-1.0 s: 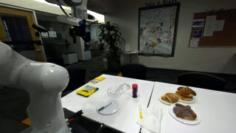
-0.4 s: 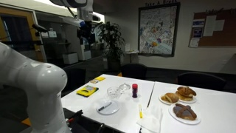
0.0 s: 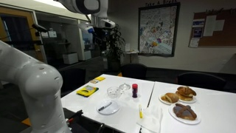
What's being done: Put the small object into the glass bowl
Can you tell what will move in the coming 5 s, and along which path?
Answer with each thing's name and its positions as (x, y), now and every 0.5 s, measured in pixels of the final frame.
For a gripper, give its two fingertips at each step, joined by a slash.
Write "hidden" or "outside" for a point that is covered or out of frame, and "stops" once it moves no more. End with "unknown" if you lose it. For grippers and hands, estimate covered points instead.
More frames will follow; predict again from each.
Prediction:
gripper: (103, 56)/(97, 51) (121, 70)/(118, 63) (128, 74)/(126, 67) (124, 79)/(123, 73) (123, 80)/(121, 73) (126, 85)/(128, 80) (128, 87)/(129, 82) (126, 90)/(127, 85) (124, 93)/(125, 88) (123, 95)/(125, 91) (124, 94)/(125, 92)

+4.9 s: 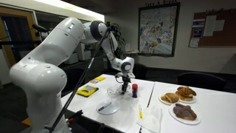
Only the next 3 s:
small clear object: (124, 93) (124, 93) (124, 90) (122, 87) (115, 86) (112, 89) (112, 93)
gripper: (124, 94)/(125, 92) (125, 93)/(125, 92) (125, 93)/(126, 92) (126, 85)/(126, 84) (117, 82)/(118, 82) (112, 87)/(112, 87) (111, 87)/(114, 86)

